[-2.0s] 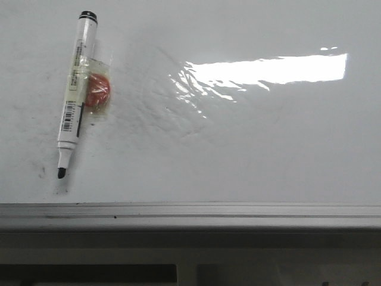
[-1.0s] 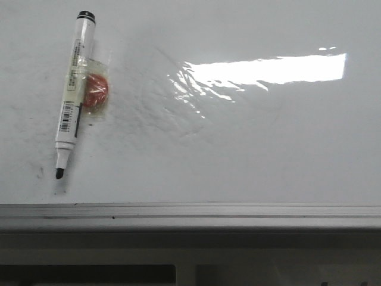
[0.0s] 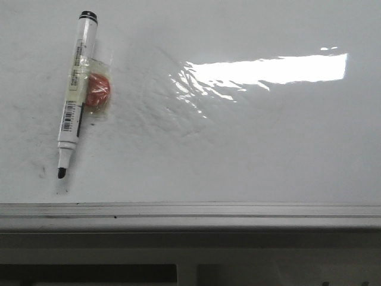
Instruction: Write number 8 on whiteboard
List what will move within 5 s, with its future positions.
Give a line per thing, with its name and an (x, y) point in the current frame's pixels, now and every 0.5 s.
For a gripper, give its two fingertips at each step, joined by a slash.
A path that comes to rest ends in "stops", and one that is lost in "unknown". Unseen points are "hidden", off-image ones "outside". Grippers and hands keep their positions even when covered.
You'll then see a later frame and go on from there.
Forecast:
white marker with taped red magnet: (79, 93) (79, 93) (79, 93) (79, 93) (79, 93) (79, 93) (86, 92) (115, 93) (149, 79) (149, 77) (168, 52)
left gripper: outside outside outside outside outside (72, 100)/(53, 93) (91, 126)/(79, 118) (106, 136)/(92, 120) (129, 132)/(115, 107) (129, 130)/(115, 105) outside
right gripper: outside outside outside outside outside outside outside outside (223, 37)/(261, 33) (130, 60)/(177, 56) outside

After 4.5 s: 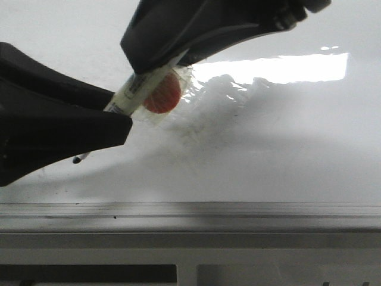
white marker with taped red magnet: (149, 77) (168, 52) (186, 27) (208, 21) (223, 46) (206, 2) (141, 10) (111, 34) (80, 58) (73, 86) (73, 89)
left gripper: (129, 130)/(115, 105) outside outside outside outside outside outside outside (92, 104)/(77, 97) (86, 124)/(72, 117) (56, 80)/(43, 86)
right gripper: (130, 60)/(177, 56) outside outside outside (217, 27)/(251, 25) outside outside outside (83, 14)/(154, 23) (96, 27)/(161, 33) outside

